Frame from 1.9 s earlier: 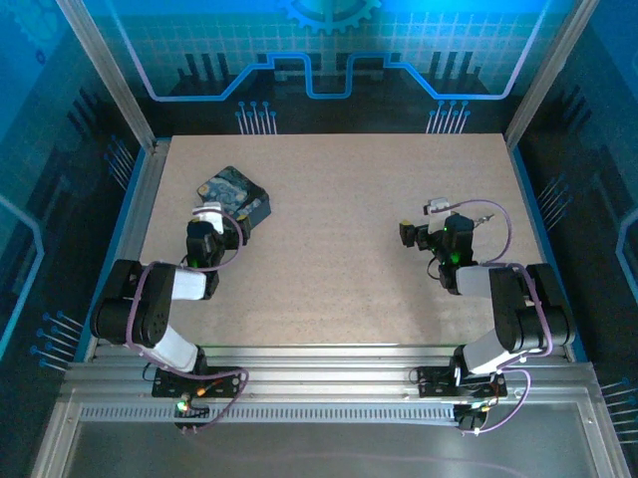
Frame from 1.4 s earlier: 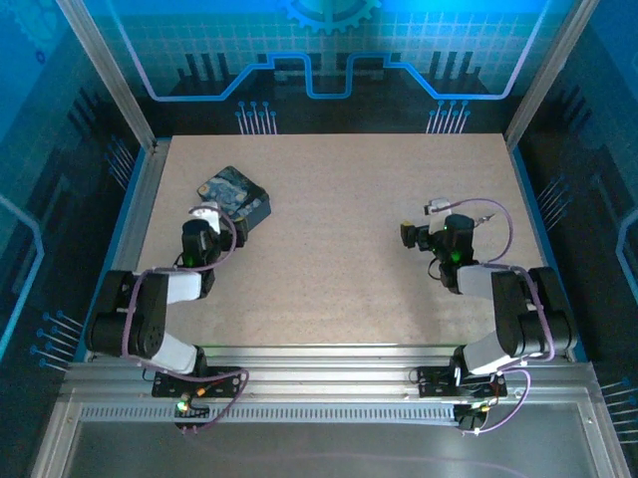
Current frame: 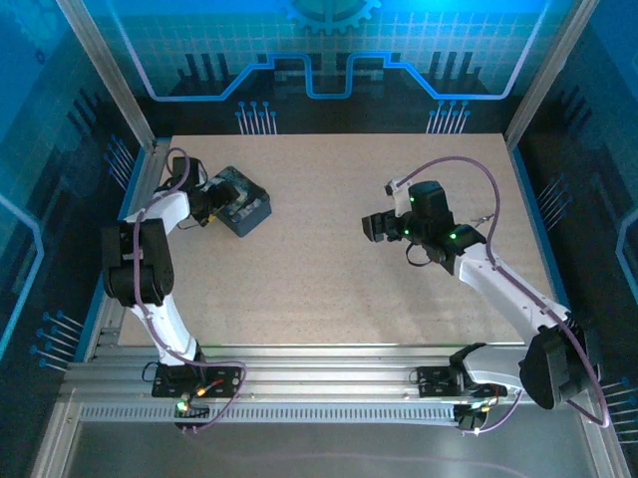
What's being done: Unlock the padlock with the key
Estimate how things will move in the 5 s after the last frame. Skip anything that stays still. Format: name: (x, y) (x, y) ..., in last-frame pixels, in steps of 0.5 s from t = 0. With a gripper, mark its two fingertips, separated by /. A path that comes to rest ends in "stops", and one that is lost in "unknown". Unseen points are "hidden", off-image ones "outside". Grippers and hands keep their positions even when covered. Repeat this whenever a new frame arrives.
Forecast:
blue painted tin box: (235, 201) (291, 218) (322, 227) (315, 223) (304, 219) (303, 218) (306, 216) (310, 214) stops
robot's left gripper: (215, 214)/(234, 198) (266, 209)/(284, 207) (297, 210)/(316, 211) (254, 219)/(280, 211) (245, 233)/(271, 220) (269, 233)/(291, 223) (282, 226)/(302, 215) (265, 221)/(287, 212) (263, 228)/(286, 219) (262, 224)/(285, 215) (261, 222)/(284, 213)
robot's right gripper: (368, 220)/(396, 210) (367, 222)/(396, 216) (342, 241)/(367, 238) (308, 256)/(331, 253) (271, 246)/(294, 241) (323, 237)/(347, 233) (424, 225)/(442, 233) (469, 219)/(482, 228) (476, 218)/(488, 227) (476, 215)/(488, 223) (481, 216)/(489, 222)

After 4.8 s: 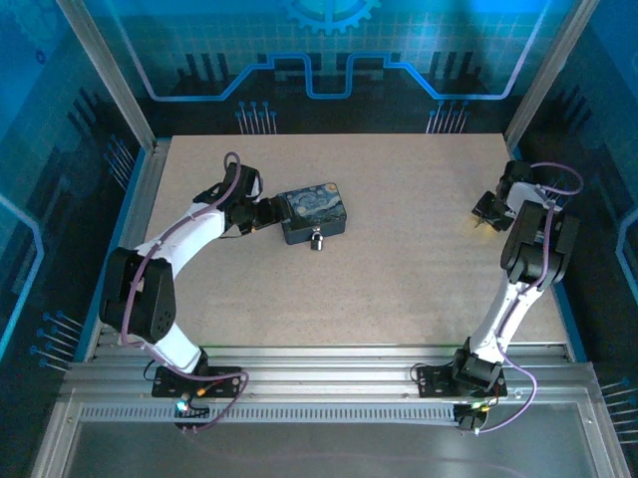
small silver keys on a ring: (482, 220) (482, 220) (474, 223) (421, 216) (372, 227) (354, 233) (353, 233) (354, 237) (357, 243) (364, 256) (363, 264)
robot's left gripper: (261, 223)/(285, 214) (261, 220)/(284, 211) (255, 211)/(279, 203) (287, 210)/(311, 203) (280, 221)/(305, 214) (262, 227)/(289, 220) (256, 226)/(283, 218) (249, 223)/(276, 215) (255, 225)/(282, 218) (264, 229)/(291, 224) (264, 229)/(291, 224)
robot's right gripper: (478, 216)/(488, 224) (483, 218)/(488, 222) (477, 215)/(478, 216) (427, 209)/(428, 209) (374, 240)/(378, 241) (365, 233)/(375, 234) (351, 230)/(359, 232) (351, 231)/(355, 231) (359, 238)/(359, 238) (366, 255)/(366, 255) (370, 270)/(375, 269)

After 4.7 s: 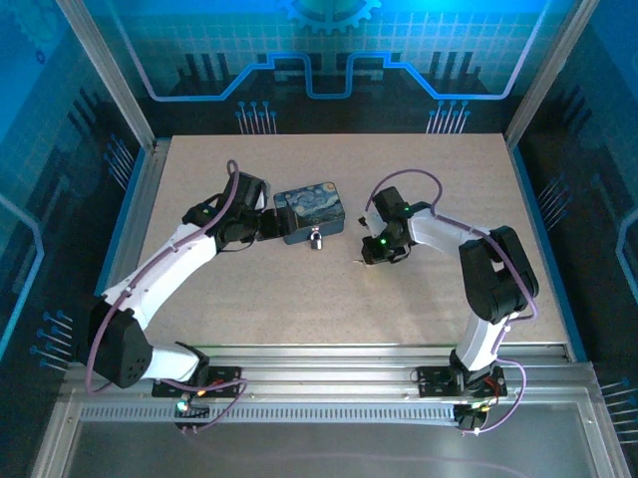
small silver keys on a ring: (363, 262) (364, 265) hidden (365, 264) (356, 260) (342, 257) (336, 254) stops
robot's left gripper: (264, 229)/(291, 224) (264, 229)/(291, 223) (263, 228)/(290, 222) (263, 229)/(290, 224) (264, 232)/(291, 227) (296, 241)/(313, 239) (317, 246)/(324, 244) (324, 247)/(330, 246) stops
robot's right gripper: (367, 260)/(368, 260) (369, 268)/(376, 266) (357, 269)/(368, 266) (365, 264)/(370, 263) (363, 265)/(364, 265) (343, 263)/(343, 263) (339, 255)/(339, 255) stops

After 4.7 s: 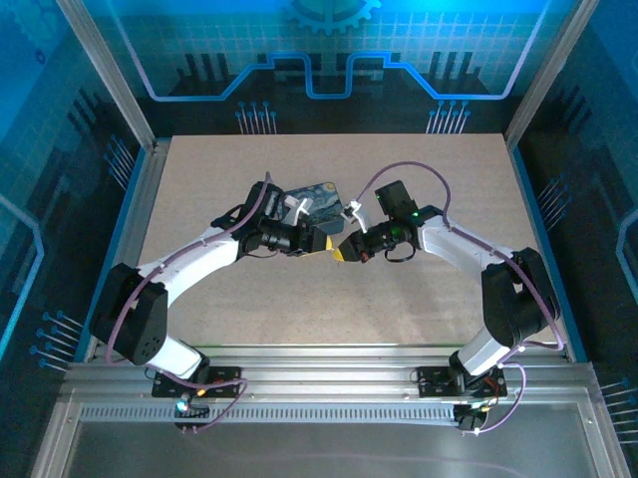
robot's left gripper: (325, 248)/(331, 247) (322, 248)/(330, 246) (316, 245)/(322, 243) (320, 247)/(325, 245) (301, 241)/(309, 235) (317, 238)/(323, 234) (317, 243)/(323, 240) (318, 242)/(323, 239) stops

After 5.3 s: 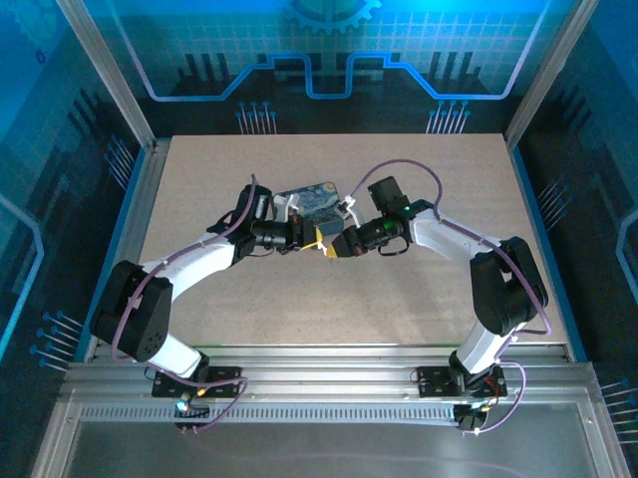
small silver keys on a ring: (326, 251) (325, 249) (329, 240) (320, 222) (308, 220) (306, 222) (311, 221) (298, 210) (296, 215) (303, 219) (307, 223)
robot's left gripper: (322, 239)/(322, 239) (318, 240)/(323, 237) (312, 246)/(320, 240) (313, 243)/(318, 227) (323, 235)/(322, 216) (321, 224)/(319, 217) (320, 220)/(320, 220) (306, 196)/(307, 196) (304, 206)/(304, 206) (306, 209)/(306, 209) (310, 205)/(310, 205)
robot's right gripper: (329, 253)/(329, 253) (329, 251)/(329, 251) (334, 242)/(334, 242) (327, 222)/(327, 222) (312, 214)/(312, 214) (312, 217)/(312, 217) (313, 222)/(314, 222) (323, 226)/(331, 227) (326, 223)/(334, 223) (319, 217)/(324, 216) (312, 218)/(317, 218)

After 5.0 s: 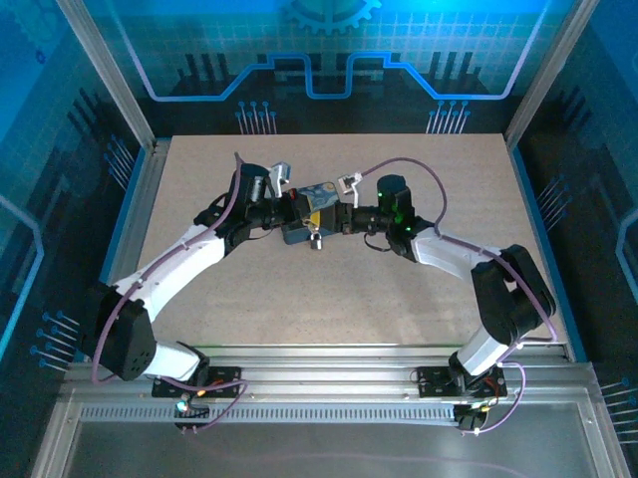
small silver keys on a ring: (307, 223) (306, 220) (302, 220) (304, 223) (309, 230) (313, 233) (314, 232) (316, 228) (319, 219) stops
robot's left gripper: (310, 205)/(310, 205) (310, 204)/(310, 204) (308, 202)/(308, 202) (299, 206)/(307, 201) (300, 220)/(308, 217) (310, 226)/(315, 224) (313, 226)/(315, 225) (315, 224)/(315, 224) (316, 210)/(316, 210) stops
robot's right gripper: (312, 218)/(316, 218) (306, 217)/(309, 217) (302, 215)/(302, 215) (305, 219)/(305, 219) (312, 234)/(312, 234) (318, 239)/(318, 239) (316, 235)/(316, 235) (317, 233)/(318, 232) (322, 218)/(327, 219) (321, 206)/(324, 208) (320, 211)/(322, 213)

